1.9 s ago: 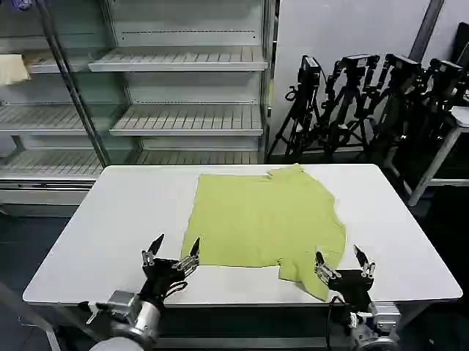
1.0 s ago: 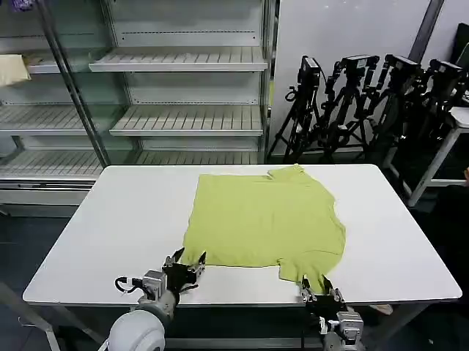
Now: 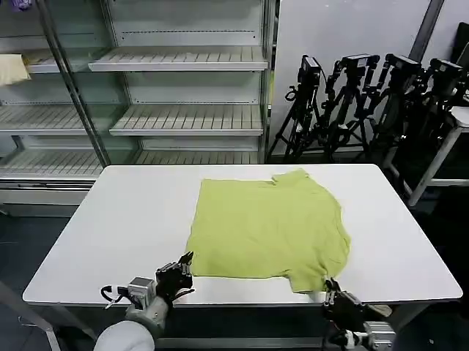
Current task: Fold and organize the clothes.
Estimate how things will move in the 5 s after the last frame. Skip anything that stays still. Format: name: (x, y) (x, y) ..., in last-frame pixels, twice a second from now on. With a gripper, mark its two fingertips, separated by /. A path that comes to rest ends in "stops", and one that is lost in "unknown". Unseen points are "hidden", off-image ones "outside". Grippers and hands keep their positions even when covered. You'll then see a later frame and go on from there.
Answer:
lime green T-shirt: (269, 231) (273, 236) (274, 238) (274, 238) (272, 238) (271, 241) (270, 234) (269, 227) (268, 224) stops
robot's left gripper: (192, 255)/(192, 255) (180, 264)/(208, 269) (197, 273)/(198, 273) (199, 276)/(199, 276) (197, 278)/(198, 278) (193, 272)/(194, 273) (192, 255)/(193, 255) (197, 242)/(197, 242) (198, 233)/(199, 233) (185, 229)/(209, 234) (182, 234)/(207, 238)
robot's right gripper: (332, 265)/(332, 265) (323, 277)/(355, 275) (323, 285)/(356, 283) (329, 295)/(329, 295) (325, 294)/(325, 294) (337, 272)/(337, 272) (338, 250)/(338, 250) (331, 233)/(331, 233) (322, 224)/(322, 224) (303, 226)/(328, 223) (314, 234)/(340, 231)

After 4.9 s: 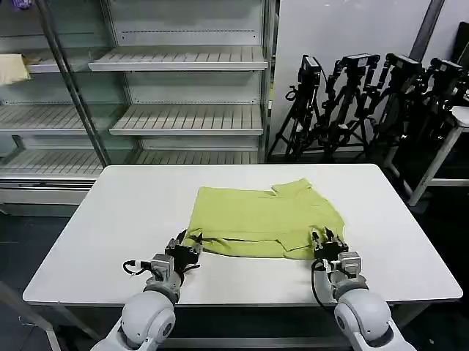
lime green T-shirt: (267, 222) (268, 222) (268, 224) (268, 236) (267, 255) (266, 256) (266, 256) (265, 256) (264, 256) (261, 254) (261, 251)
robot's left gripper: (182, 232)/(207, 236) (197, 240)/(198, 240) (199, 245)/(199, 245) (193, 257)/(193, 257) (174, 282)/(202, 287) (158, 256)/(186, 260) (178, 219)/(203, 221) (185, 208)/(208, 211) (198, 217)/(199, 217) (195, 218)/(196, 218) (194, 212)/(195, 212)
robot's right gripper: (309, 230)/(335, 227) (331, 244)/(331, 244) (329, 250)/(329, 250) (333, 263)/(333, 263) (329, 264)/(358, 261) (327, 224)/(356, 223) (306, 200)/(330, 200) (295, 196)/(317, 197) (304, 201)/(304, 201) (303, 201)/(303, 201) (305, 184)/(305, 184)

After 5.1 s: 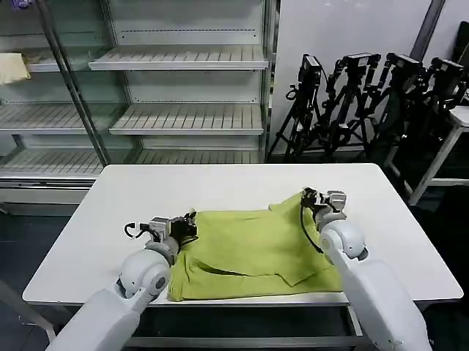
lime green T-shirt: (261, 251) (261, 254) (262, 258) (263, 263) (264, 267) (264, 268) (264, 268) (262, 268) (228, 262) (216, 257) (234, 257)
robot's left gripper: (194, 211)/(195, 211) (191, 217)/(192, 217) (191, 235)/(192, 235) (180, 237)/(204, 248) (170, 242)/(196, 249) (174, 257)/(200, 258) (189, 263)/(190, 263) (192, 264)/(193, 263) (150, 243)/(151, 242) (151, 225)/(152, 224) (211, 232)/(212, 231)
robot's right gripper: (306, 182)/(306, 182) (317, 188)/(317, 188) (327, 215)/(327, 215) (314, 229)/(340, 227) (325, 229)/(354, 227) (334, 236)/(365, 236) (339, 239)/(371, 239) (343, 238)/(377, 238) (348, 233)/(382, 234) (352, 236)/(386, 237) (356, 237)/(391, 239)

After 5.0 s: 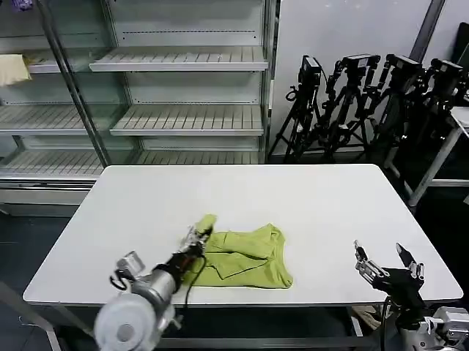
lime green T-shirt: (234, 257) (241, 258) (248, 257) (252, 257) (251, 257) (251, 257) (251, 257) (254, 257) (253, 256) (236, 252) (200, 243)
robot's left gripper: (211, 232)/(212, 231) (252, 238)/(253, 238) (257, 240)/(279, 233) (262, 229)/(282, 221) (220, 238)/(241, 231) (208, 248)/(230, 243) (213, 249)/(233, 241) (227, 245)/(228, 244) (225, 240)/(226, 240) (212, 236)/(212, 236) (122, 201)/(123, 201)
robot's right gripper: (356, 237)/(391, 239) (354, 236)/(388, 238) (353, 237)/(388, 239) (350, 236)/(385, 237) (344, 235)/(378, 236) (342, 238)/(376, 239) (343, 241)/(377, 243) (347, 241)/(382, 243) (349, 241)/(384, 243) (350, 239)/(385, 241) (340, 232)/(373, 233)

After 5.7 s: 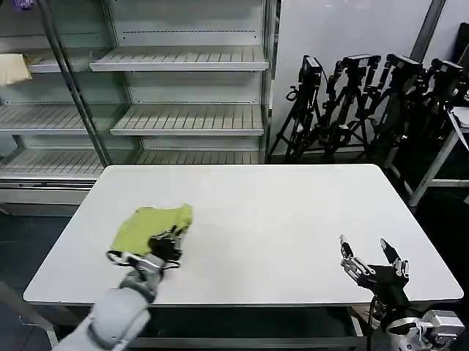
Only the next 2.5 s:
lime green T-shirt: (149, 231) (202, 224) (226, 222) (236, 224) stops
robot's left gripper: (179, 224)/(180, 225) (236, 220)/(237, 220) (251, 197)/(276, 206) (251, 193)/(276, 193) (188, 203)/(215, 204) (160, 224)/(190, 226)
robot's right gripper: (342, 232)/(376, 234) (347, 236)/(382, 239) (352, 236)/(387, 240) (358, 234)/(395, 236) (357, 231)/(395, 233) (351, 235)/(389, 236)

